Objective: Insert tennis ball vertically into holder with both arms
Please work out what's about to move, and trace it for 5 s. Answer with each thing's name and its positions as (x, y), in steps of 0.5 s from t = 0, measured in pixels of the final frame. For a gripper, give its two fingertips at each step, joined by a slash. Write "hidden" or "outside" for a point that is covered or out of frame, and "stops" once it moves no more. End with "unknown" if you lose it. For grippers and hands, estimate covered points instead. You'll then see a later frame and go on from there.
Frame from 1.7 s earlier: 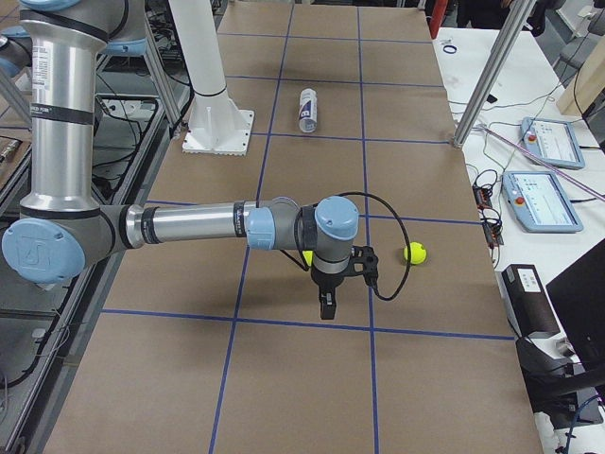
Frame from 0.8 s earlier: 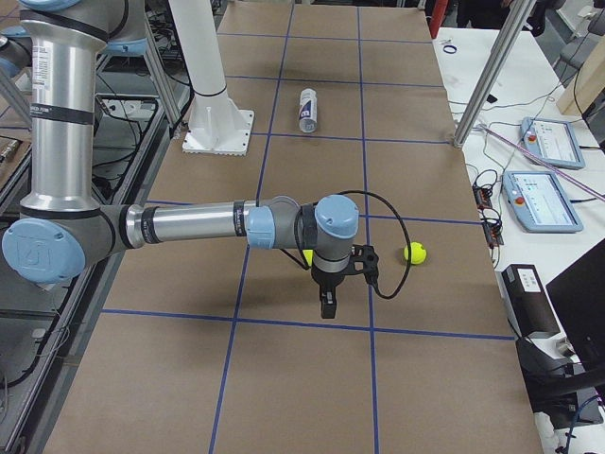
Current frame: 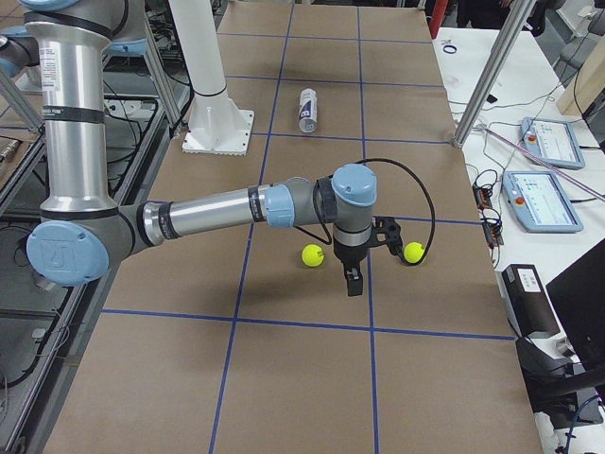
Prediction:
robot's left gripper: outside outside outside outside outside/(362, 5) (379, 14)/(364, 22) (376, 37)/(358, 42) (361, 65)/(341, 67) (346, 84)/(326, 85) (341, 93)/(320, 93) (337, 97)/(316, 97)

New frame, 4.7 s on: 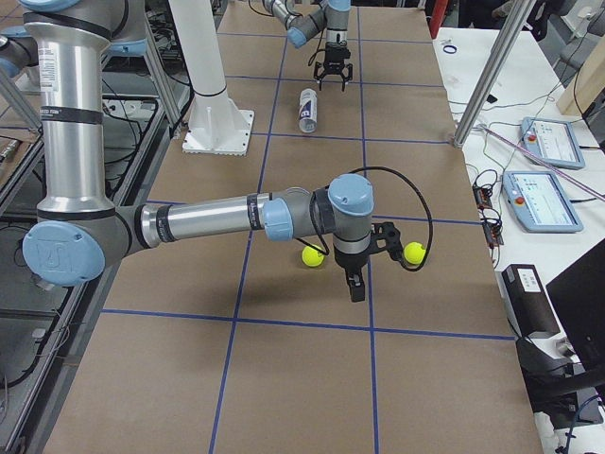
robot's left gripper: (340, 94)/(319, 93) (331, 103)/(311, 103) (323, 111)/(302, 111) (318, 115)/(298, 116) (317, 118)/(296, 119) (319, 123)/(298, 124) (318, 126)/(298, 127) (317, 127)/(298, 127) (316, 127)/(298, 128) (315, 127)/(299, 128) (315, 118)/(299, 119)

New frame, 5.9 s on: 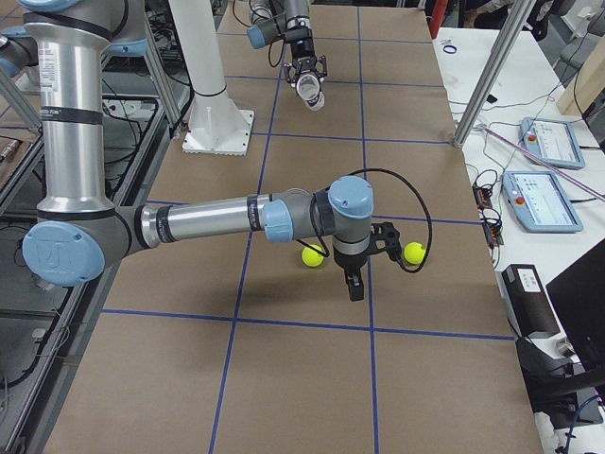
clear tennis ball can: (311, 93) (325, 96) (339, 100) (347, 104) (354, 108) (360, 112) (357, 112) stops
robot's left gripper: (319, 94)/(299, 98) (330, 88)/(310, 95) (348, 83)/(329, 92) (363, 88)/(346, 96) (368, 96)/(352, 104) (373, 92)/(358, 100) (368, 96)/(354, 103) stops
robot's right gripper: (347, 266)/(355, 297) (347, 266)/(355, 297) (348, 265)/(355, 295) (348, 263)/(356, 294) (348, 263)/(356, 294) (349, 262)/(357, 293) (349, 262)/(357, 293) (349, 261)/(357, 292) (350, 258)/(357, 289) (352, 234)/(355, 265) (347, 214)/(346, 242)

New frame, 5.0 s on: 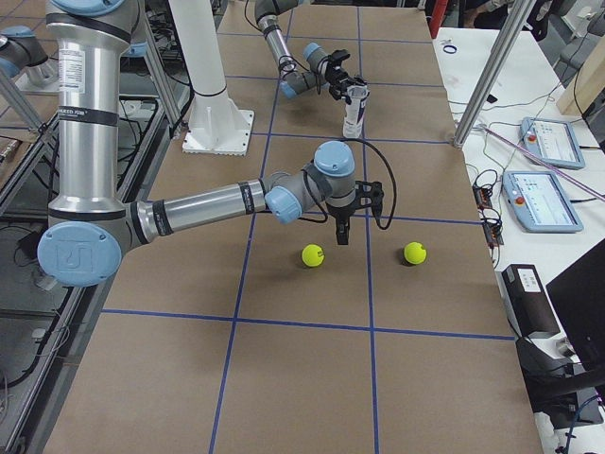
yellow tennis ball: (313, 255) (313, 255) (313, 255) (313, 255) (314, 254) (322, 234) (329, 214) (345, 176) (357, 133) (358, 101) (359, 76)
robot's right gripper: (346, 214)/(345, 242) (332, 222)/(329, 246) (320, 236)/(317, 258) (314, 240)/(312, 262) (314, 247)/(312, 266) (315, 245)/(314, 259) (326, 213)/(326, 228) (345, 171)/(344, 187) (360, 118)/(357, 134) (359, 85)/(354, 99) (363, 68)/(357, 81)

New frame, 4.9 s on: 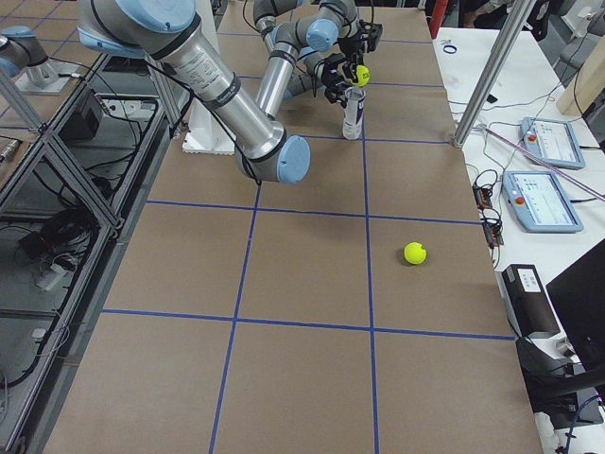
yellow tennis ball: (359, 76) (358, 79) (358, 82) (357, 93) (357, 112) (356, 131) stops
robot's right gripper: (361, 70)/(356, 83) (365, 69)/(359, 81) (363, 77)/(358, 88) (359, 79)/(353, 89) (359, 74)/(351, 89) (359, 74)/(352, 90) (371, 86)/(367, 102) (382, 97)/(380, 114) (400, 134)/(402, 152) (423, 184)/(430, 205) (423, 234)/(432, 256)

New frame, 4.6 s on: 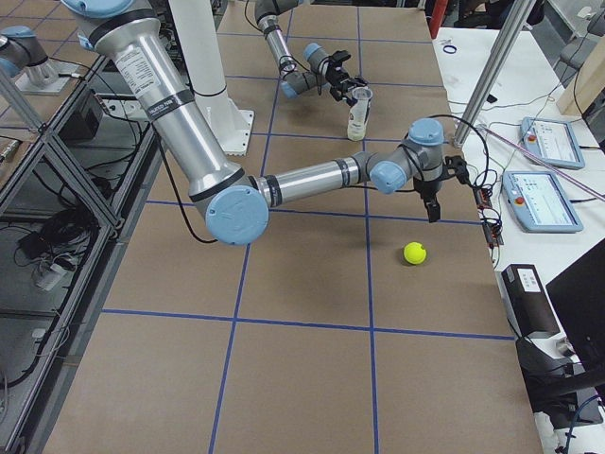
yellow tennis ball: (415, 253) (415, 253) (415, 253) (415, 252) (416, 246) (412, 199) (395, 144) (373, 87) (360, 75) (357, 79) (357, 94)
robot's right gripper: (424, 198)/(432, 220) (422, 236)/(431, 259) (417, 238)/(425, 261) (411, 243)/(419, 265) (414, 245)/(419, 260) (414, 197)/(416, 213) (399, 136)/(399, 152) (375, 85)/(371, 100) (359, 73)/(354, 87) (360, 78)/(355, 91) (363, 78)/(359, 90)

